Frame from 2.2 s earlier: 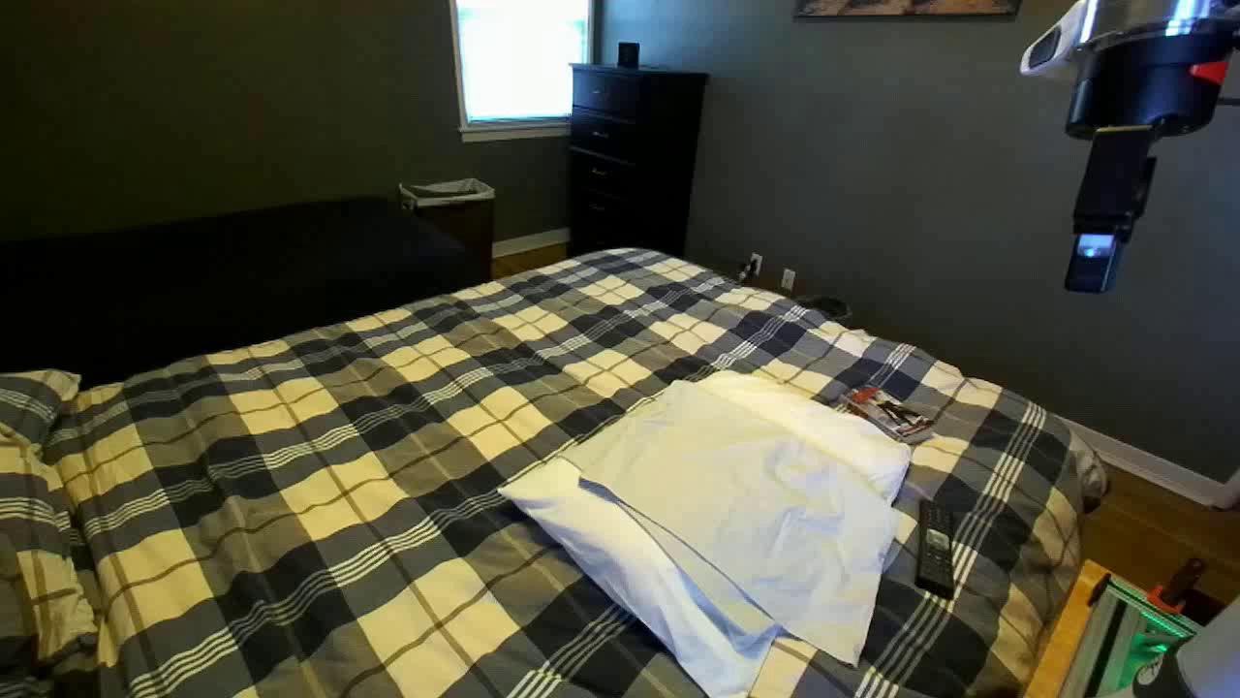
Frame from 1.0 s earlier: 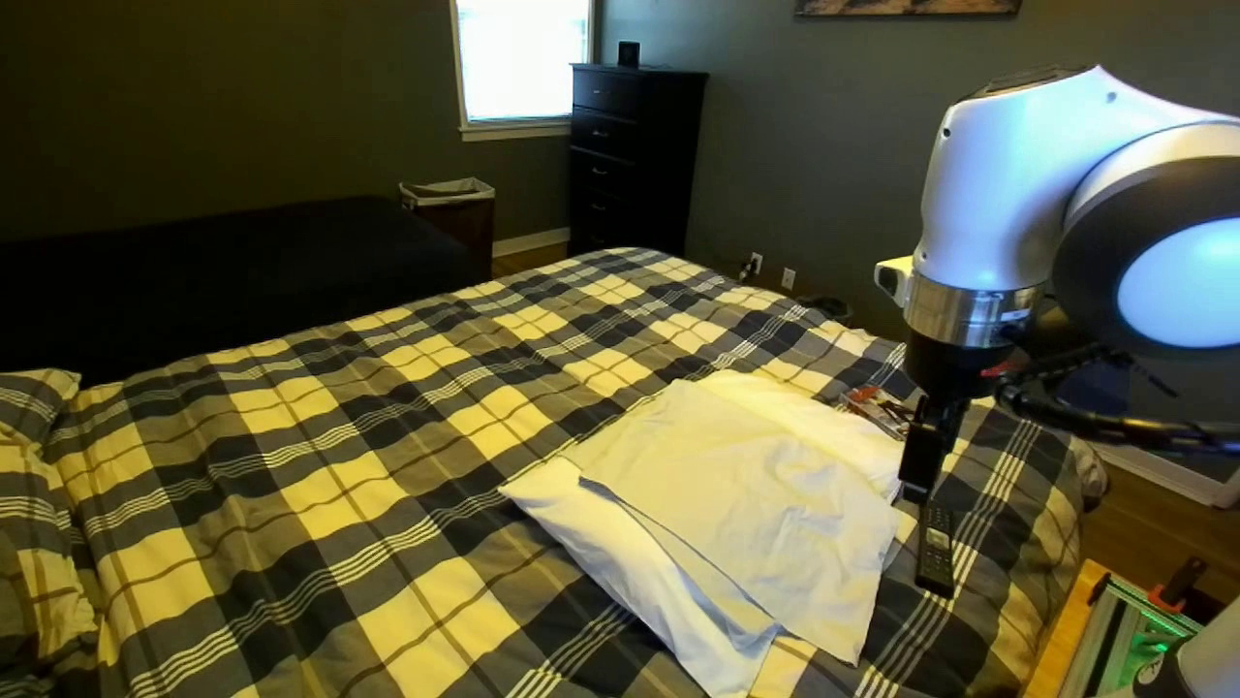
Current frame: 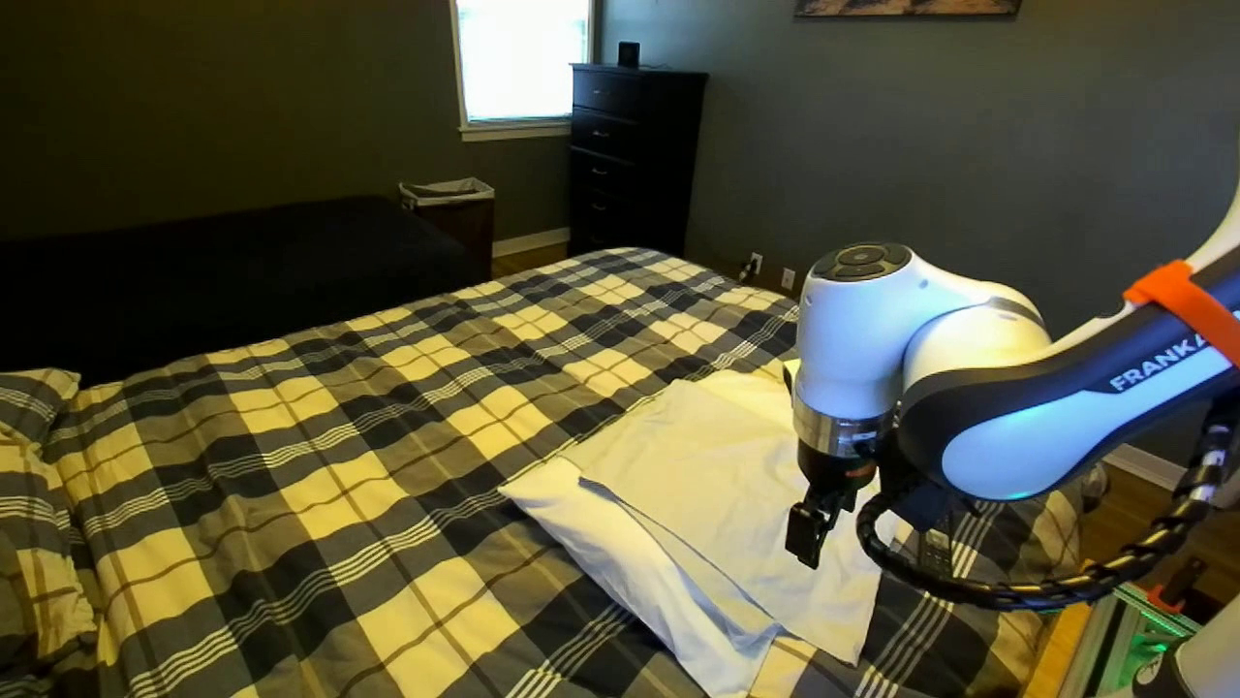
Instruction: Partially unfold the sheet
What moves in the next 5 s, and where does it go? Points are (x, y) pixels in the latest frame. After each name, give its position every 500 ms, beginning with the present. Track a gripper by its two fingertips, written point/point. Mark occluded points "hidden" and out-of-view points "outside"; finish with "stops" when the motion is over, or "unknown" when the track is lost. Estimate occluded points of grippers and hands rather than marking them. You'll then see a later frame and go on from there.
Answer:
gripper: (842, 508)/(810, 560) (844, 524)/(822, 584) (833, 542)/(813, 603) (830, 563)/(801, 620) (822, 576)/(792, 630) (825, 593)/(798, 651) (820, 593)/(793, 650) (819, 595)/(795, 643) (816, 600)/(807, 615) (816, 594)/(815, 595) (819, 587)/(818, 588)

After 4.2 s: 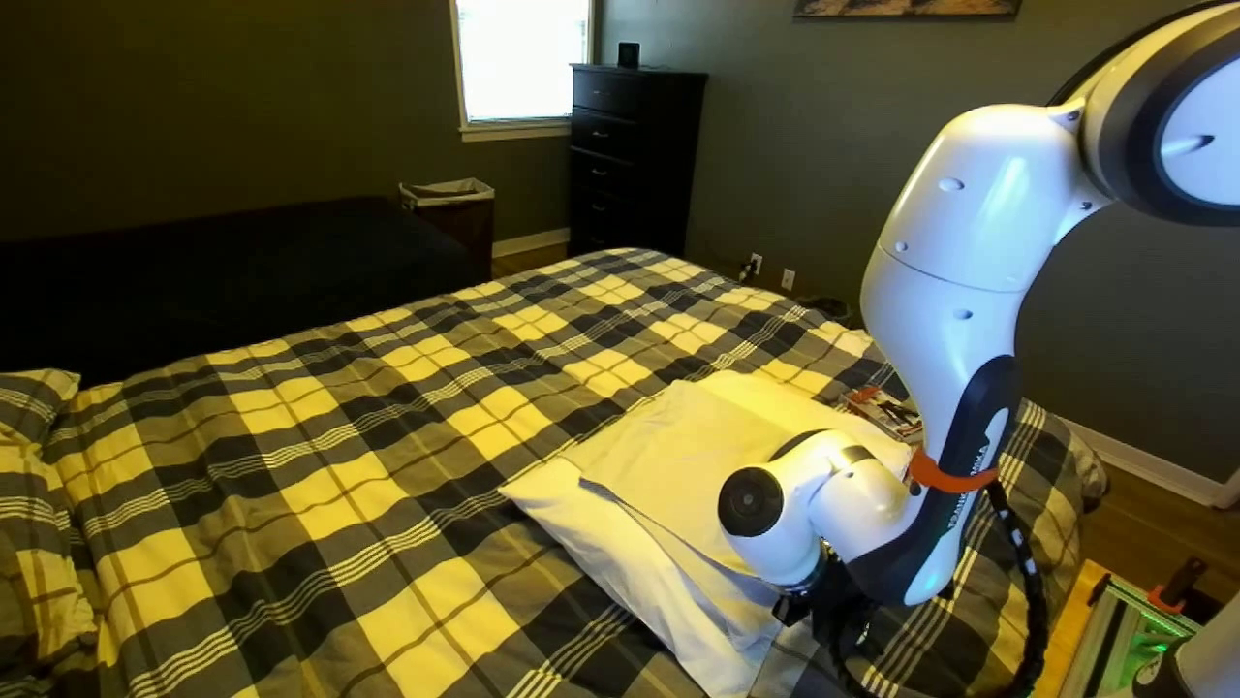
gripper: (817, 595)/(816, 597) (816, 594)/(815, 595) (830, 569)/(829, 570) (847, 518)/(845, 519) (869, 479)/(868, 479) (883, 465)/(882, 466) (889, 442)/(888, 442) (913, 416)/(912, 416) (920, 404)/(919, 404) (935, 391)/(933, 391) (939, 387)/(937, 386)

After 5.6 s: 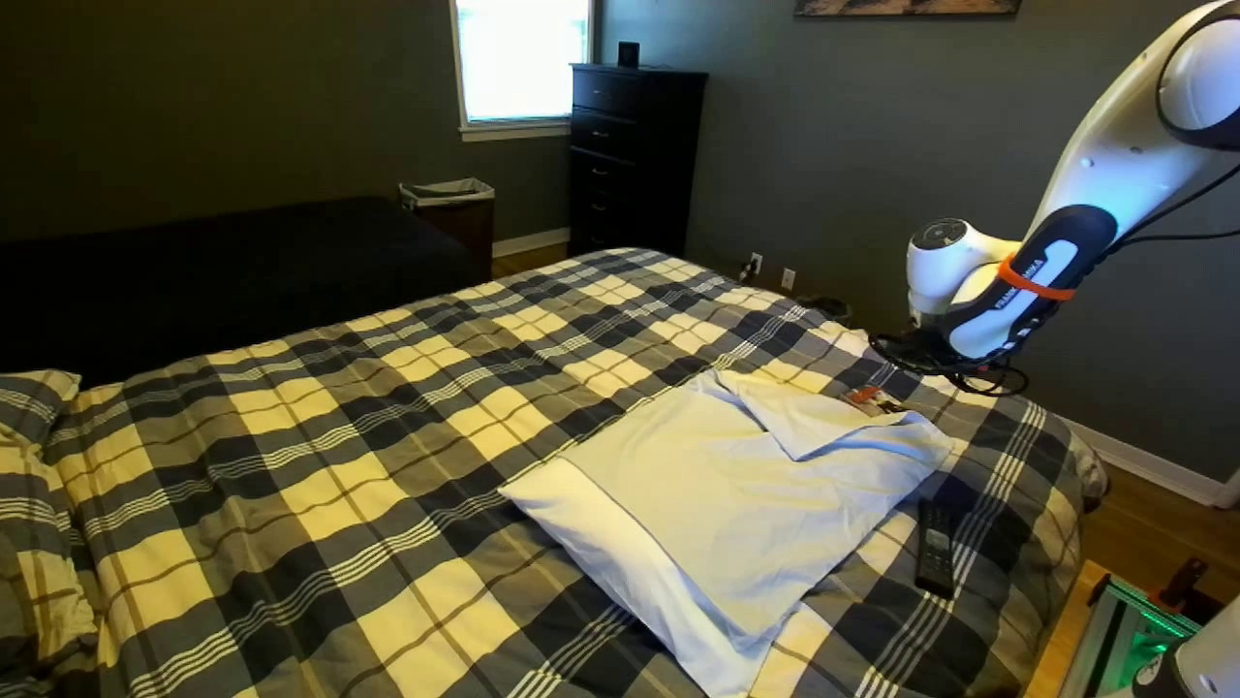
gripper: (959, 379)/(923, 372) (941, 376)/(888, 369) (918, 375)/(868, 379) (878, 382)/(834, 399) (858, 397)/(818, 419) (843, 408)/(805, 433) (829, 416)/(793, 442) (824, 422)/(789, 447) (810, 434)/(795, 444) (803, 436)/(802, 437) (828, 410)/(827, 410)

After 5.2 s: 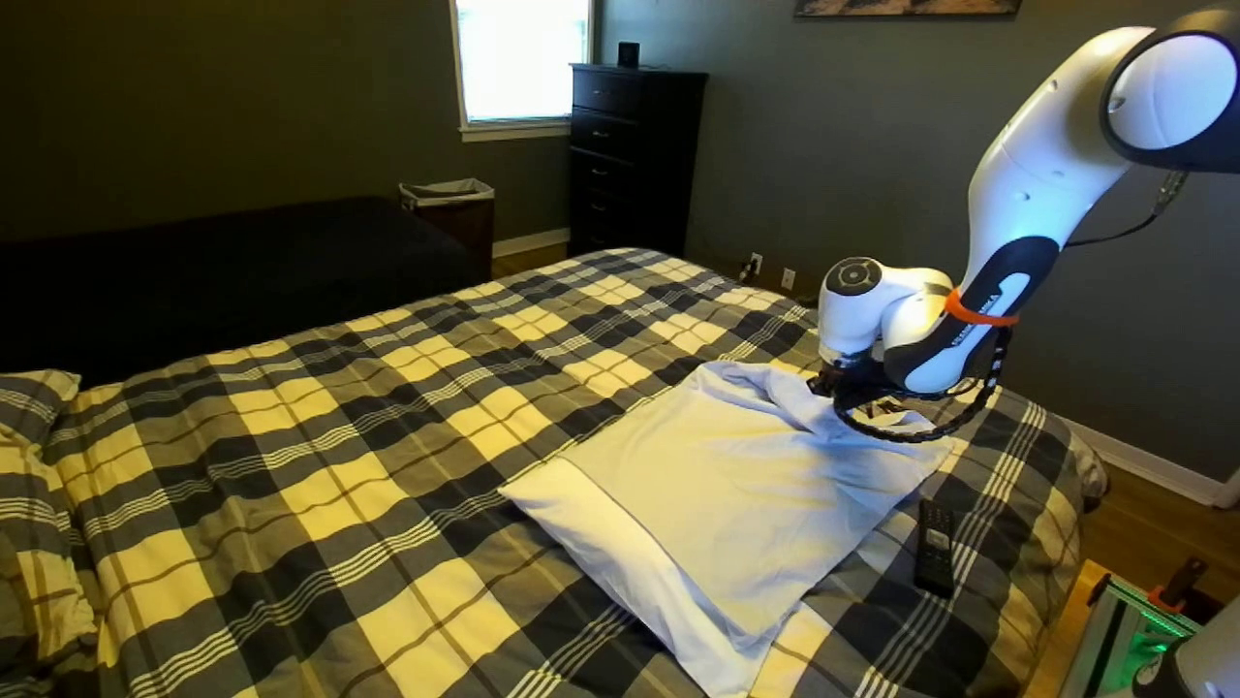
gripper: (840, 397)/(839, 398) (841, 392)/(840, 392) (844, 362)/(843, 362) (838, 343)/(837, 343) (827, 332)/(826, 332) (823, 327)/(823, 327) (818, 312)/(817, 312) (801, 313)/(801, 313) (801, 312)/(800, 312) (810, 308)/(795, 306) (835, 300)/(800, 294)

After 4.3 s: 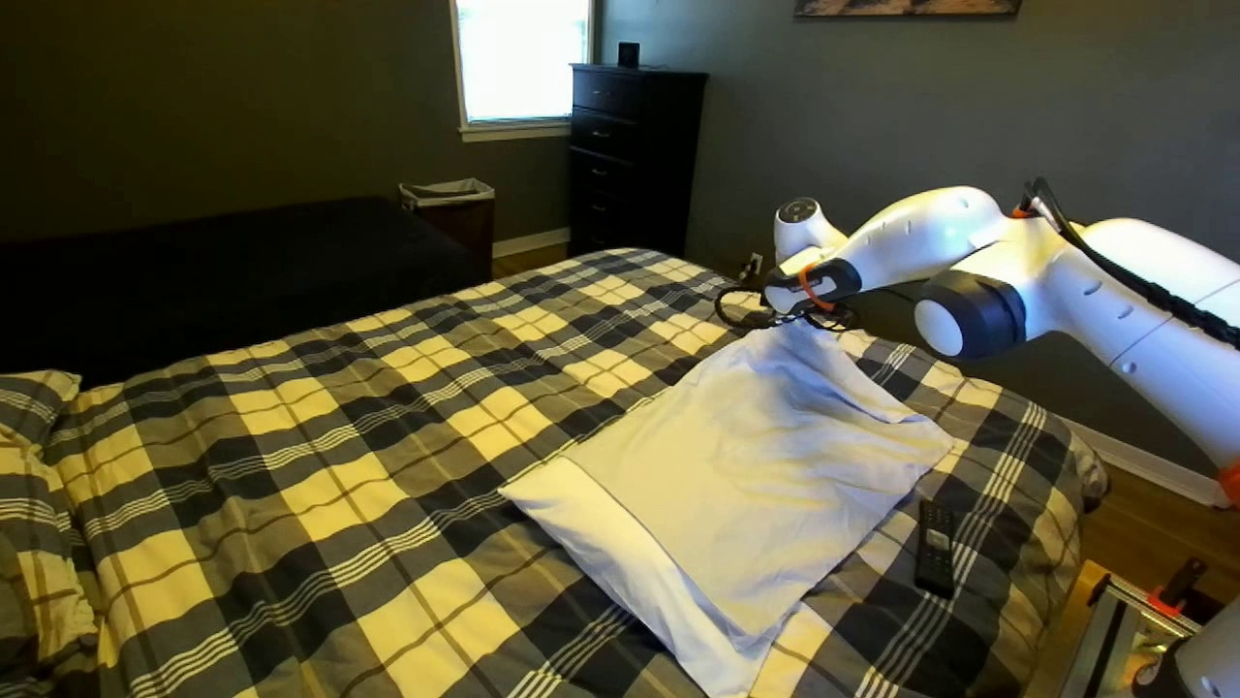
gripper: (805, 311)/(796, 310) (826, 301)/(797, 296) (843, 302)/(805, 298) (846, 315)/(807, 317) (855, 339)/(816, 341) (855, 353)/(817, 354) (848, 358)/(811, 361) (843, 367)/(807, 369) (830, 375)/(804, 375) (816, 378)/(811, 378) (813, 370)/(813, 370)

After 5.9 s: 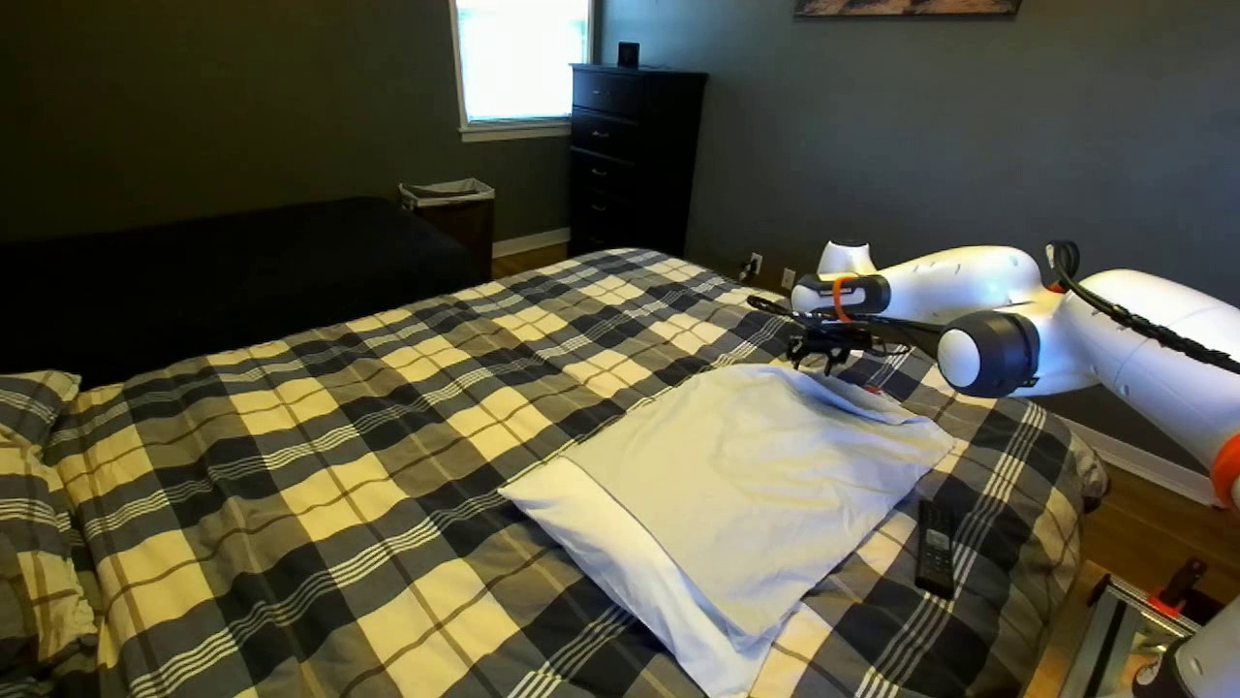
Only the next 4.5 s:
gripper: (828, 374)/(799, 372) (817, 377)/(806, 376) (810, 373)/(810, 373) (809, 358)/(808, 358) (809, 349)/(808, 349) (813, 347)/(811, 346) (822, 340)/(800, 333) (837, 324)/(802, 314) (845, 318)/(809, 312) (856, 315)/(819, 314)

